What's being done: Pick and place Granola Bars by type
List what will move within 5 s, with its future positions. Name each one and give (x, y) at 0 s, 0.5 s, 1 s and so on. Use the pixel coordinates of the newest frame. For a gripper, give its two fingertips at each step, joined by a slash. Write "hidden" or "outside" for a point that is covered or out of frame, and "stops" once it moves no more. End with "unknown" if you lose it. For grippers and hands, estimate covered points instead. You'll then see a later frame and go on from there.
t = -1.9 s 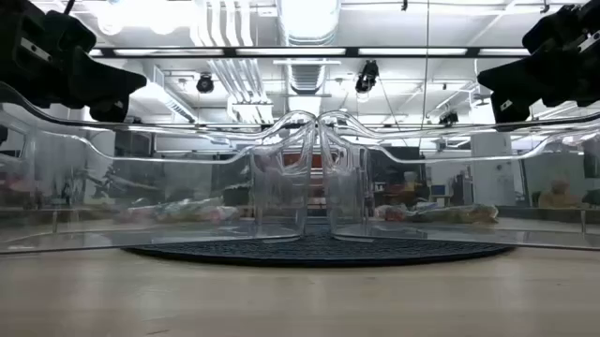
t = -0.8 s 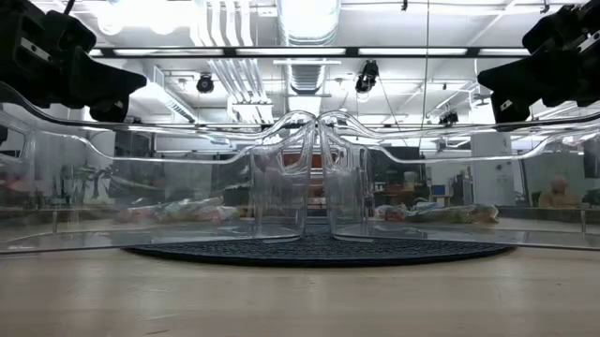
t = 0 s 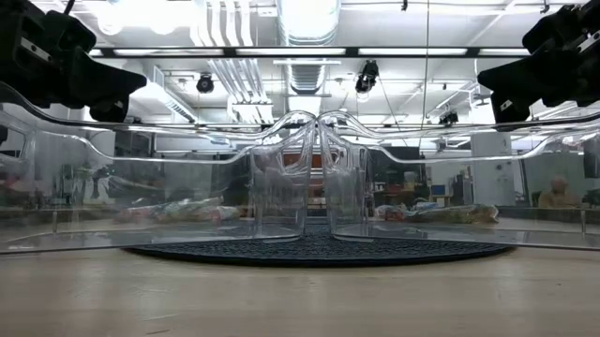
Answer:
robot's left gripper: (143, 93)/(143, 93) (143, 93)/(143, 93) (143, 93)/(143, 93) (143, 93)/(143, 93) (143, 93)/(143, 93) (143, 93)/(143, 93) (144, 82)/(144, 82) (140, 15)/(140, 15) outside outside outside
robot's right gripper: (480, 79)/(480, 79) (480, 79)/(480, 79) (480, 79)/(480, 79) (480, 79)/(480, 79) (480, 79)/(480, 79) (478, 80)/(478, 80) (478, 75)/(478, 75) (487, 3)/(487, 4) outside outside outside

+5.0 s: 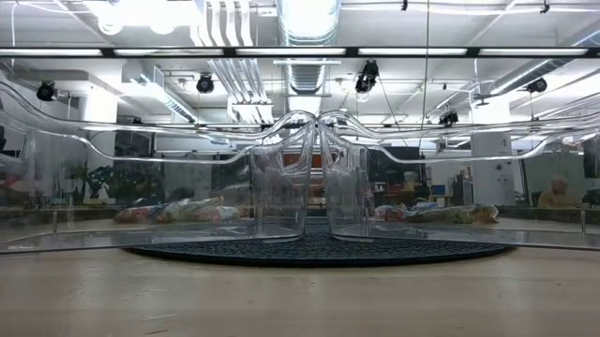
robot's left gripper: outside outside outside outside (218, 16)/(218, 16) (220, 27)/(220, 27) (222, 31)/(222, 31) (222, 31)/(222, 31) (219, 36)/(219, 36) (218, 38)/(218, 38) (221, 42)/(221, 42)
robot's right gripper: outside outside outside outside (382, 7)/(382, 7) (397, 60)/(397, 60) (398, 106)/(398, 106) (401, 122)/(401, 122) (418, 142)/(418, 142) (431, 155)/(431, 155) (429, 155)/(429, 155)

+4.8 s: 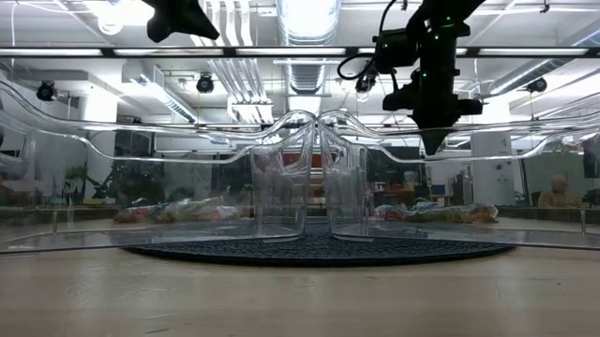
blue wrapped granola bar: (426, 207) (426, 207) (426, 207) (426, 207) (426, 207) (426, 207) (426, 207) (426, 207) (427, 205) (425, 195) (412, 155)
robot's left gripper: (219, 38)/(219, 38) (225, 52)/(225, 52) (228, 57)/(228, 57) stops
robot's right gripper: (430, 155)/(430, 155) (423, 157)/(423, 157) (422, 181)/(422, 181) (417, 194)/(418, 194) (411, 195)/(428, 194) (411, 206)/(434, 206) (413, 216)/(434, 217) (415, 218)/(433, 219) (420, 218)/(426, 218) (420, 208)/(426, 208) (405, 148)/(410, 150)

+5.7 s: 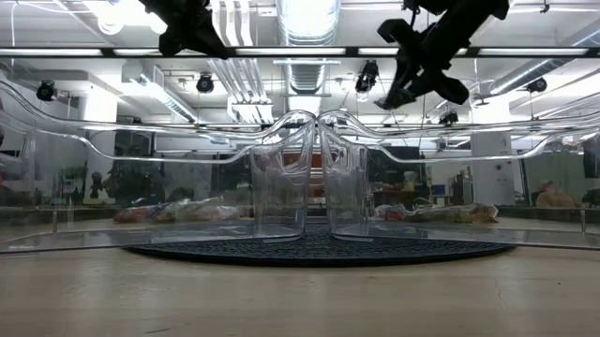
blue wrapped granola bar: (394, 99) (351, 91) (322, 107) (320, 128) (320, 147) (320, 213) stops
robot's right gripper: (384, 101)/(389, 105) (346, 90)/(349, 95) (314, 110)/(318, 115) (311, 142)/(316, 146) (320, 148)/(328, 154) (315, 145)/(331, 156) (318, 145)/(328, 152) (322, 137)/(322, 137) (337, 89)/(337, 89) (374, 72)/(374, 72) (387, 89)/(387, 89)

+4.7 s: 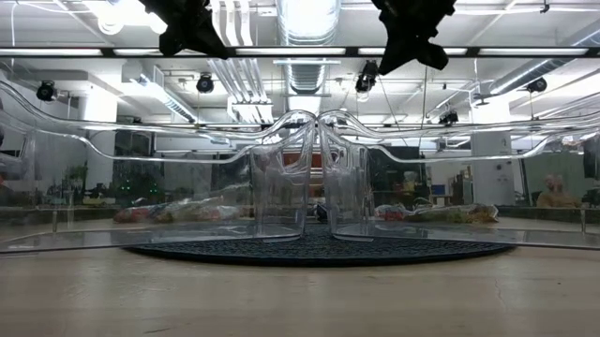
robot's left gripper: (228, 57)/(228, 57) (228, 57)/(228, 57) (228, 57)/(228, 57) (228, 57)/(228, 57) (228, 57)/(228, 57) (228, 57)/(228, 57) (228, 57)/(228, 57) (237, 47)/(237, 47) (245, 69)/(245, 69) (242, 76)/(242, 76) (241, 77)/(241, 77)
robot's right gripper: (381, 75)/(381, 75) (389, 91)/(389, 92) (402, 86)/(402, 86) (432, 85)/(432, 85) (440, 85)/(440, 85) (440, 85)/(440, 85) (433, 80)/(433, 80) (426, 78)/(426, 78) (419, 103)/(419, 103) (417, 106)/(417, 106) (427, 120)/(427, 120)

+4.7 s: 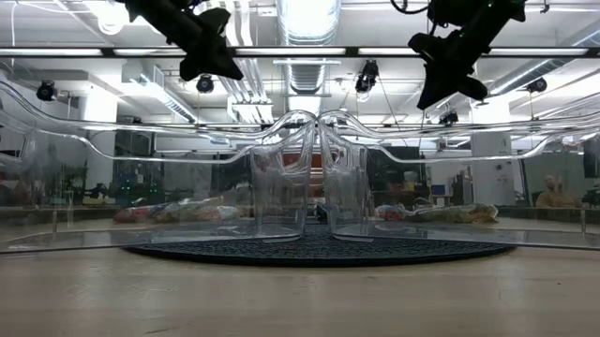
robot's left gripper: (241, 77)/(241, 77) (241, 78)/(241, 78) (242, 80)/(242, 80) (247, 87)/(247, 87) (247, 87)/(247, 87) (247, 88)/(247, 88) stops
robot's right gripper: (420, 110)/(420, 110) (436, 127)/(436, 127) (446, 141)/(446, 142) (441, 141)/(441, 141) (427, 154)/(427, 154) (412, 141)/(412, 141) (420, 144)/(420, 144) stops

